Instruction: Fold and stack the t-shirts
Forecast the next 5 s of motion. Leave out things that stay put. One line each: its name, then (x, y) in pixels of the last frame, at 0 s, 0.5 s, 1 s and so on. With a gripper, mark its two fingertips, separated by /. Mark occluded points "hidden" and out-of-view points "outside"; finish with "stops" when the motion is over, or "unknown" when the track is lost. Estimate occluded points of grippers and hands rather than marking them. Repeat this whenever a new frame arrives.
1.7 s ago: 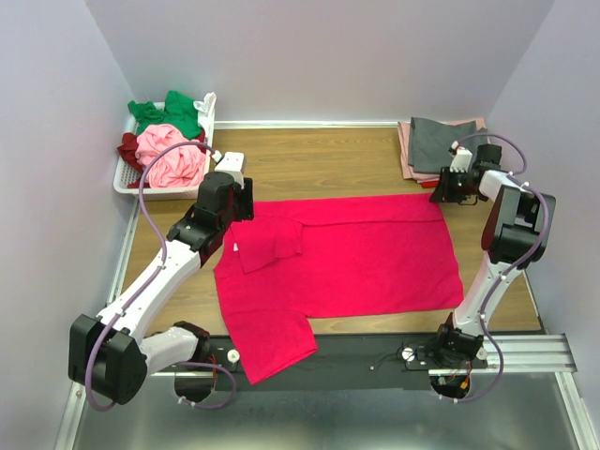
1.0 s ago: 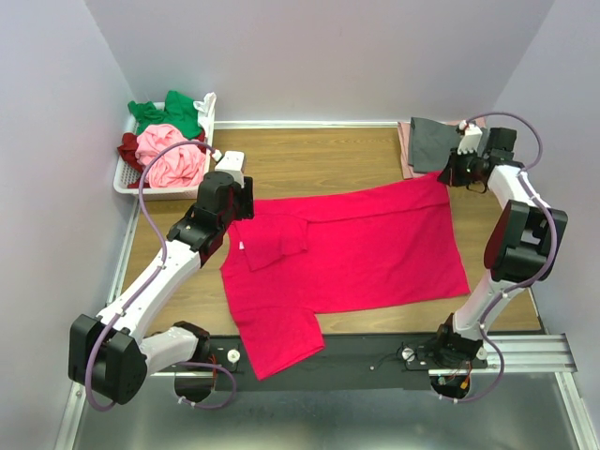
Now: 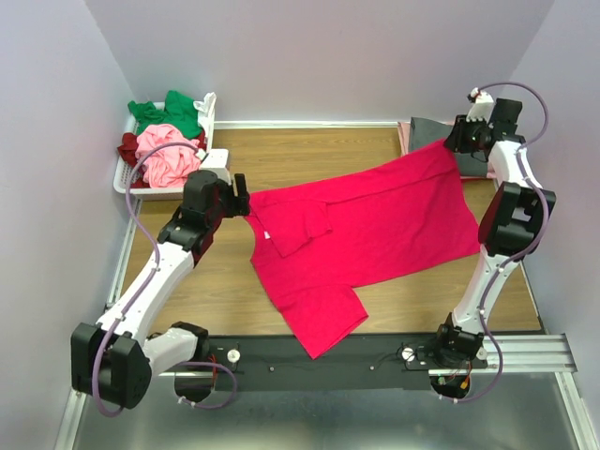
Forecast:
robot's left gripper: (224, 194)/(249, 195) (267, 236)/(286, 241) (305, 320)/(323, 334) (304, 340)/(317, 353) (310, 348)/(320, 361) (317, 357)/(319, 360) (312, 351)/(312, 351) (319, 333)/(319, 333) (321, 318)/(321, 318) stops
robot's right gripper: (443, 144)/(451, 144) (433, 175)/(459, 165) (405, 227)/(421, 210) (406, 229)/(422, 213) (406, 229)/(422, 214) (406, 229)/(422, 215) (407, 231)/(424, 217) (431, 229)/(454, 217) (473, 240)/(492, 238) (484, 247)/(499, 246) (482, 246)/(491, 246)

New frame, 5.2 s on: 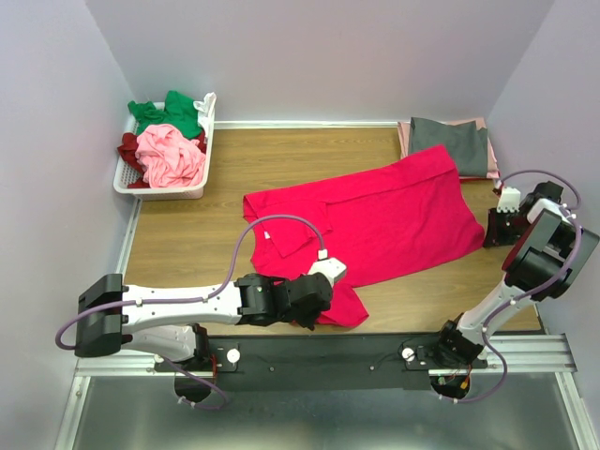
crimson t-shirt: (357, 233) (357, 233) (357, 233) (357, 233) (357, 232) (357, 229) (358, 222) (360, 216) (360, 213) stops
robot's left gripper: (319, 314)/(319, 314) (318, 314)/(318, 314) (318, 314)/(318, 314) (319, 313)/(319, 313) (318, 312)/(318, 312) (314, 291)/(314, 291) (304, 254)/(304, 254) (290, 220)/(290, 220) (282, 204)/(282, 204) (278, 194)/(278, 194) (275, 191)/(275, 191)
robot's right gripper: (484, 245)/(488, 245) (486, 236)/(497, 235) (479, 242)/(489, 242) (481, 247)/(487, 247) (483, 247)/(483, 247) (482, 237)/(482, 237) (483, 225)/(483, 225) (480, 221)/(480, 221) (472, 214)/(472, 214) (468, 205)/(468, 205) (462, 197)/(462, 197)

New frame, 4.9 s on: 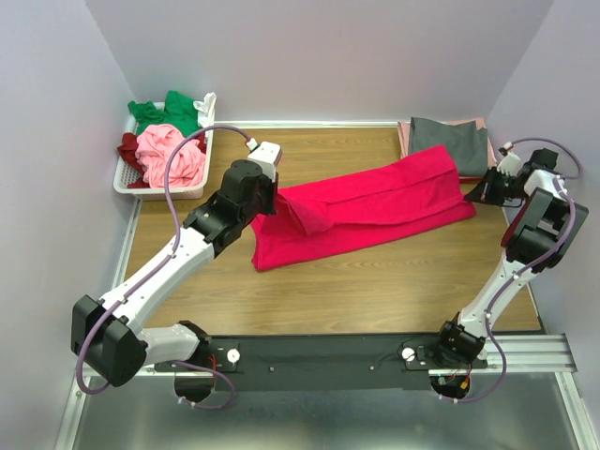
robot's left gripper: (275, 191)/(275, 191) (273, 190)/(273, 190) (273, 189)/(273, 189) (275, 180)/(275, 180) (272, 181)/(272, 181) (274, 176)/(274, 176) (275, 176)/(275, 176) (273, 176)/(273, 176) (271, 175)/(271, 175) (271, 178)/(271, 178) (271, 183)/(271, 183)
robot's right gripper: (464, 198)/(464, 198) (459, 192)/(459, 192) (459, 194)/(459, 194) (464, 192)/(464, 192) (465, 195)/(465, 195) (468, 199)/(468, 199) (474, 199)/(474, 199) (470, 200)/(470, 200) (464, 194)/(464, 194) (462, 186)/(466, 189) (459, 182)/(466, 186)

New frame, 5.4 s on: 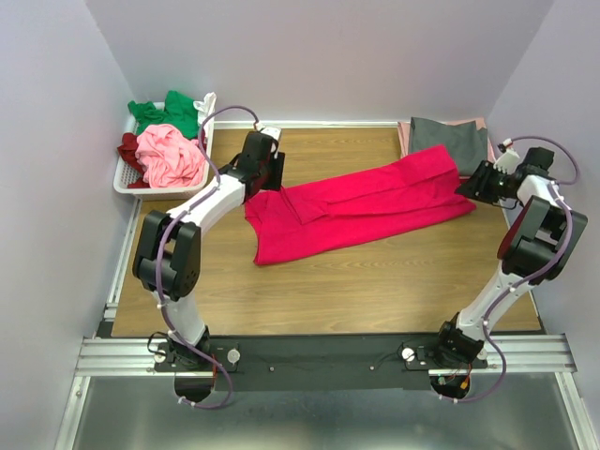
robot's left gripper: (257, 177)/(276, 180) (239, 192)/(261, 192) (256, 241)/(270, 240) (255, 248)/(267, 247) (263, 251)/(264, 250) (264, 256)/(264, 256) (265, 253)/(265, 253) (267, 255)/(267, 255) (267, 254)/(267, 254) (265, 255)/(265, 255) (262, 258)/(262, 258)
robot's right gripper: (455, 191)/(463, 195) (439, 209)/(448, 208) (433, 222)/(441, 220) (432, 224)/(440, 222) (434, 223)/(442, 222) (444, 218)/(454, 217) (460, 198)/(470, 199) (462, 202)/(472, 203) (465, 205)/(470, 206) (470, 208)/(470, 208) (476, 214)/(476, 214)

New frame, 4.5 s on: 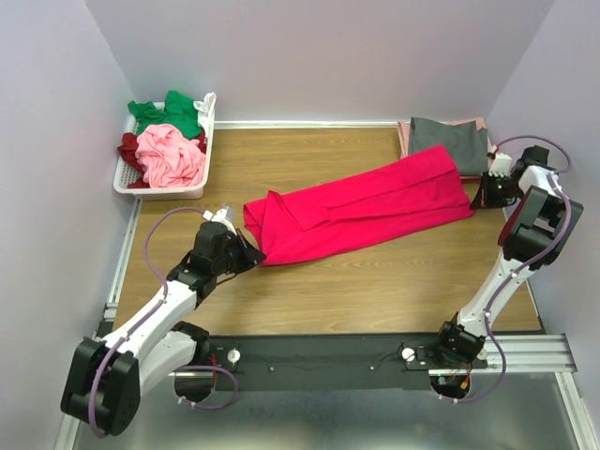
crimson t-shirt: (357, 210) (360, 215) (359, 224) (358, 228) (359, 228) (359, 228) (358, 221) (356, 209) stops
robot's left gripper: (265, 255)/(265, 255) (262, 258)/(262, 258) (268, 274)/(268, 274) (265, 270)/(275, 266) (249, 242)/(265, 234) (246, 235)/(261, 228) (254, 227)/(255, 227) (247, 184)/(254, 183) (217, 125)/(243, 123) (185, 194)/(219, 191) (179, 184)/(214, 181)
robot's right gripper: (470, 208)/(470, 208) (477, 214)/(477, 214) (479, 218)/(479, 218) (481, 213)/(488, 214) (473, 206)/(485, 206) (461, 203)/(473, 201) (450, 204)/(461, 202) (404, 215)/(413, 207) (363, 235)/(368, 223) (292, 218)/(297, 205) (286, 213)/(293, 201)

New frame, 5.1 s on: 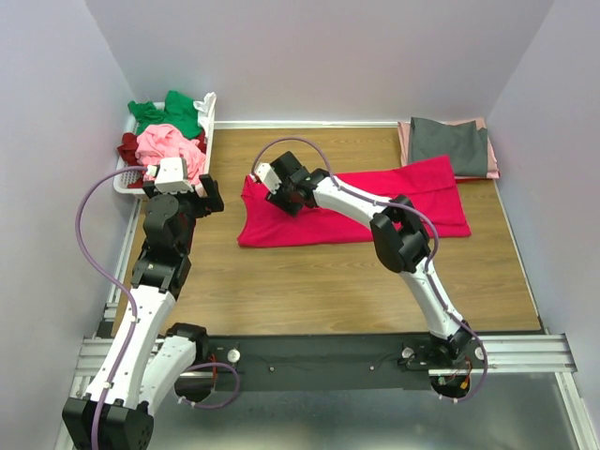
crimson t-shirt: (355, 205) (355, 205) (355, 205) (355, 205) (355, 205) (352, 209) (333, 230) (318, 253) (318, 253) (318, 253) (341, 213)
robot's right gripper: (288, 211)/(294, 200) (298, 201)/(298, 201) (317, 171)/(327, 159) (317, 226)/(318, 207) (308, 244)/(308, 227) (312, 242)/(312, 240) (283, 287)/(282, 283) (276, 246)/(278, 229) (267, 227)/(273, 215) (272, 223)/(272, 223) (309, 171)/(314, 169)

